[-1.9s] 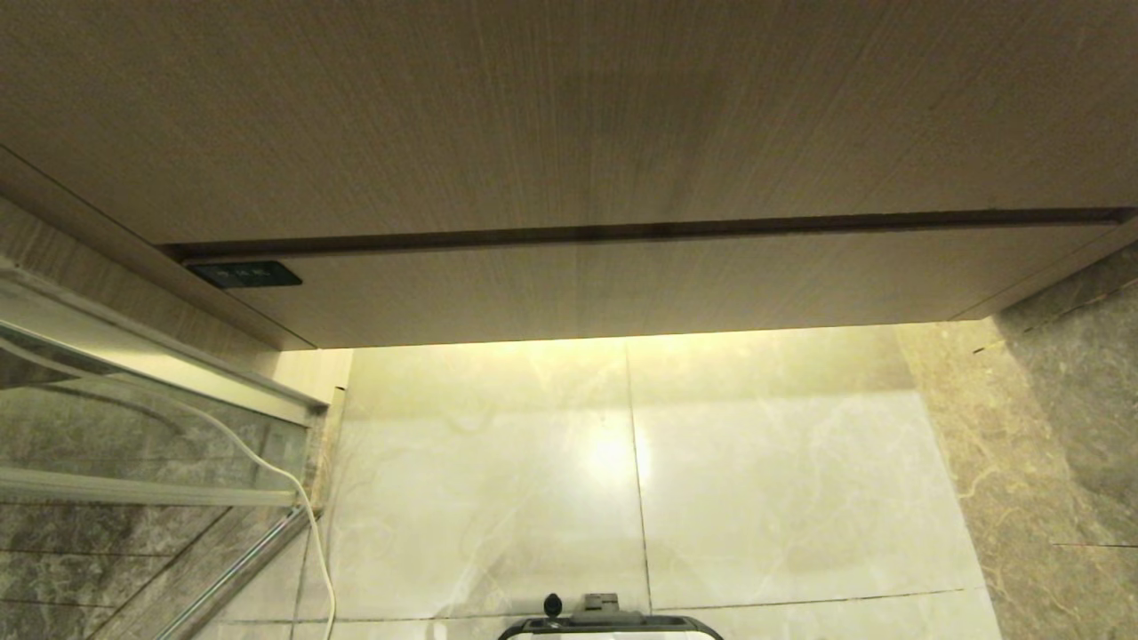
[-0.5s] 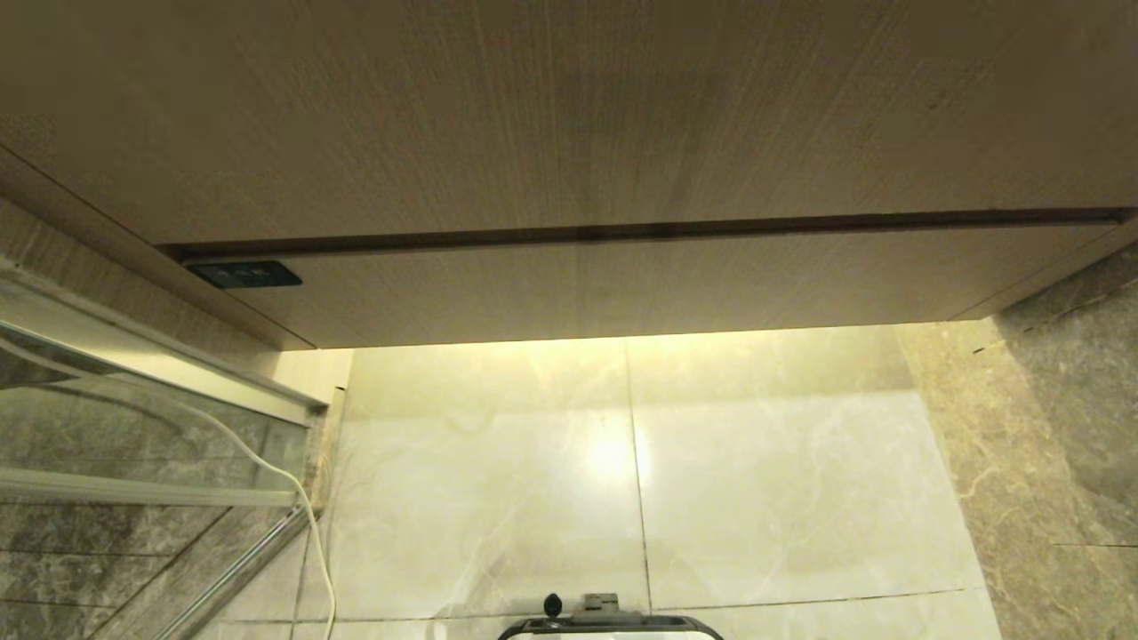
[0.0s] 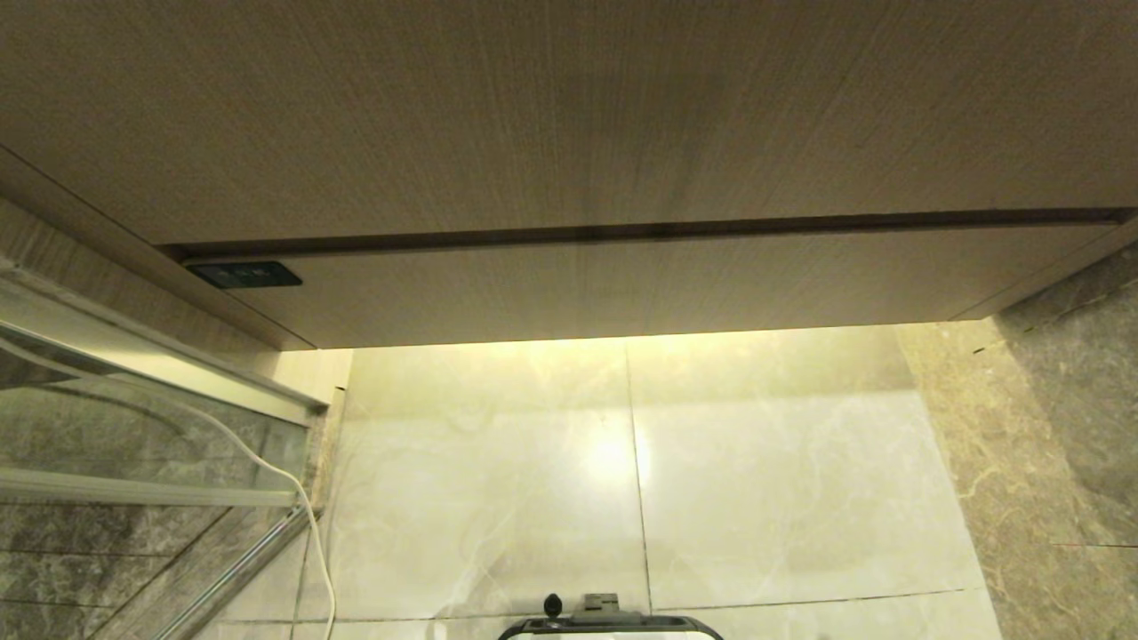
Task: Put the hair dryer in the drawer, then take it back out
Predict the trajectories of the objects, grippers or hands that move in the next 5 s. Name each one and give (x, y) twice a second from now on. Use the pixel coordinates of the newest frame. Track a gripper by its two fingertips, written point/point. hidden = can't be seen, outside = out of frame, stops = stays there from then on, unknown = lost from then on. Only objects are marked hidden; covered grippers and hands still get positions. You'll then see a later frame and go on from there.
robot's right gripper: outside outside outside outside (1002, 485)/(1076, 382) (824, 471)/(842, 332) (784, 369)/(805, 257) (768, 350)/(789, 246) (763, 334)/(788, 232) (754, 323)/(779, 225) (740, 317)/(765, 223)

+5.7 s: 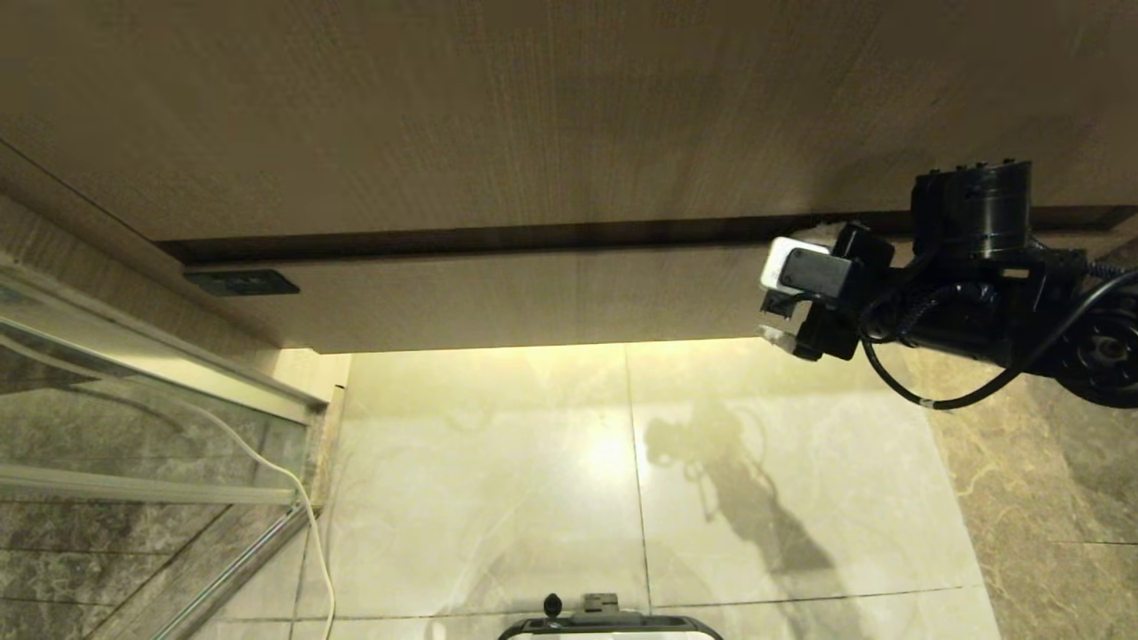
wide wooden drawer: (644, 288) (644, 328) (646, 348) (648, 368) (650, 395) (652, 423) (653, 442) stops
robot's right gripper: (764, 369)/(789, 281) (776, 399)/(799, 311) (824, 468)/(836, 369) (881, 484)/(920, 380) (985, 479)/(1044, 424) (1081, 496)/(1084, 494) outside outside outside stops

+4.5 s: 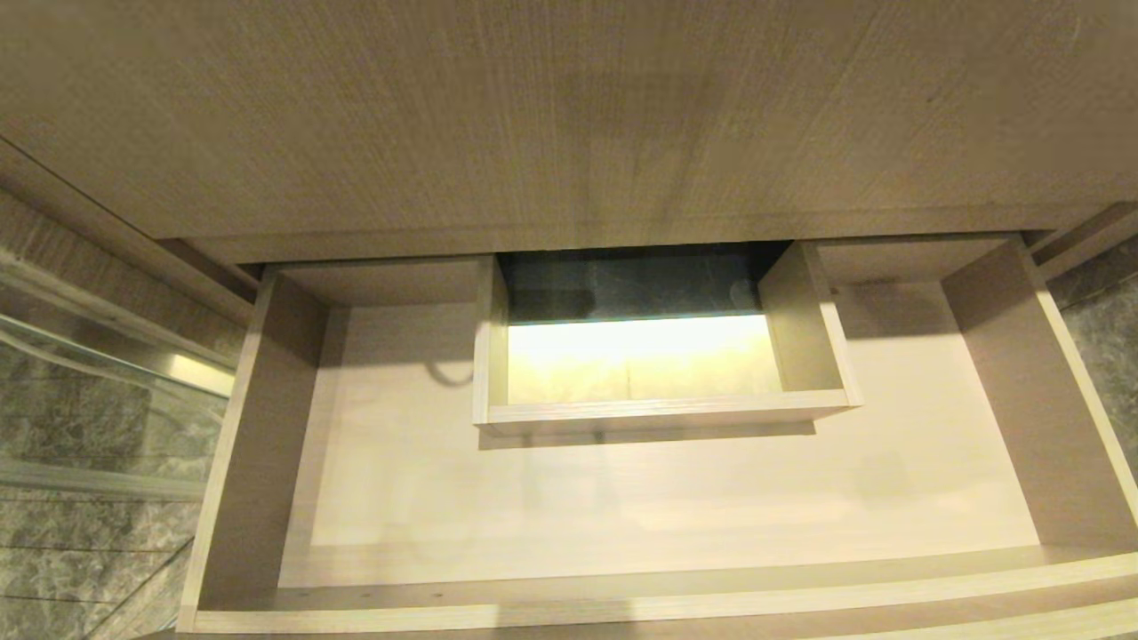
wide wooden drawer: (653, 448) (653, 448) (653, 448) (653, 448) (653, 444) (654, 443) (654, 443) (693, 454) (693, 464) stops

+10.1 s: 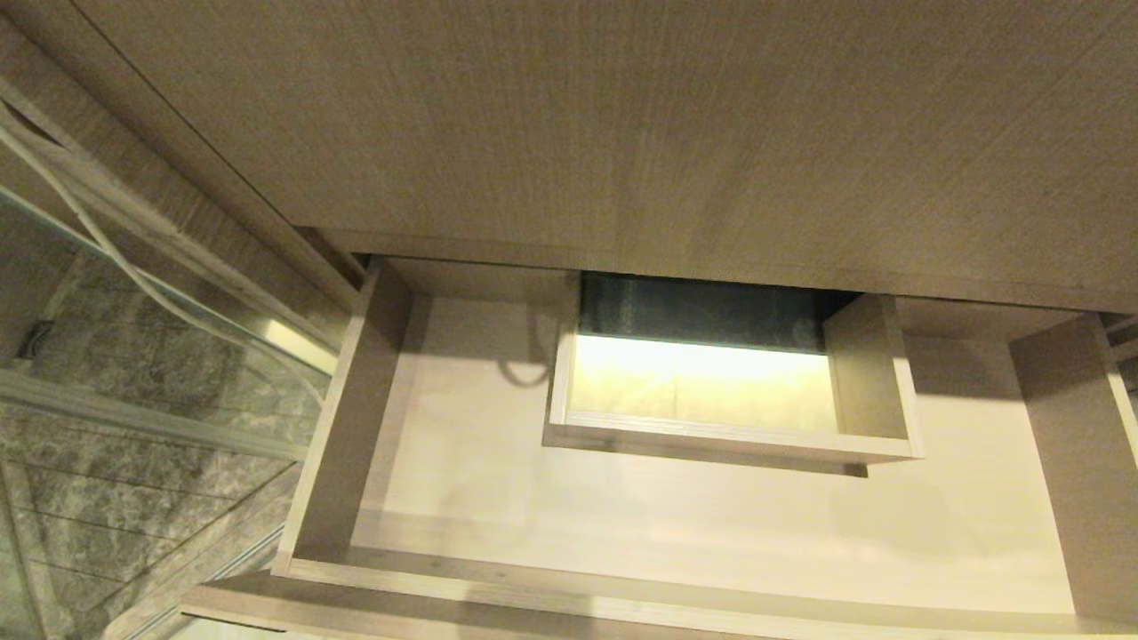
wide wooden drawer: (688, 466) (613, 456) (605, 455) (655, 461) (723, 469) (740, 471) stops

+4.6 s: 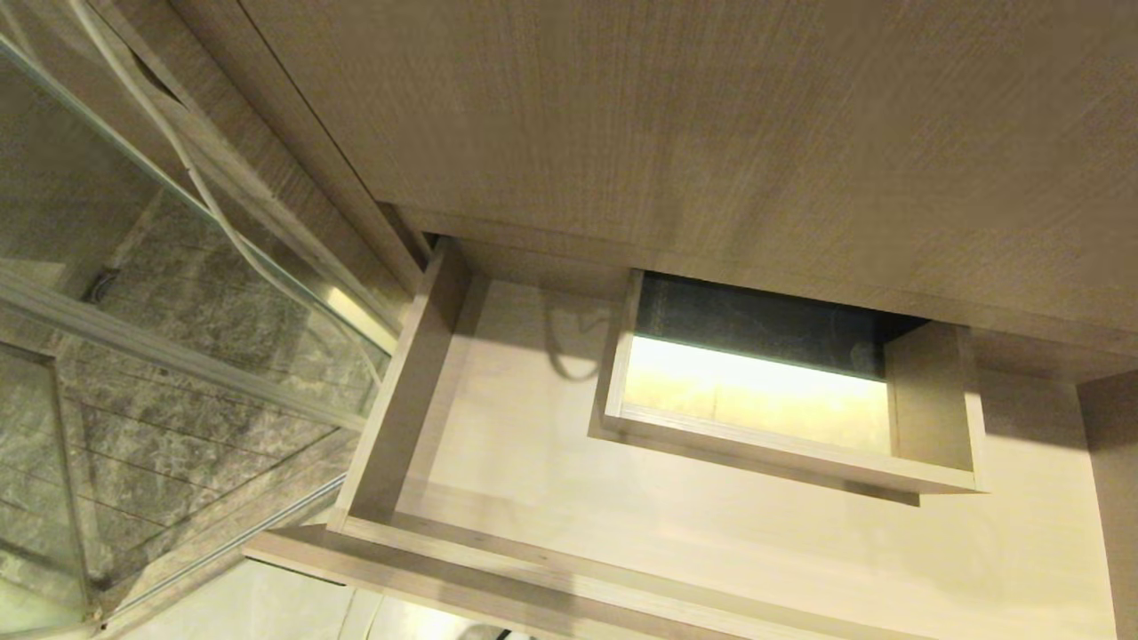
wide wooden drawer: (736, 471) (736, 471) (736, 471) (736, 471) (736, 471) (736, 471) (743, 474) (761, 482) (792, 502) (811, 509) (822, 514)

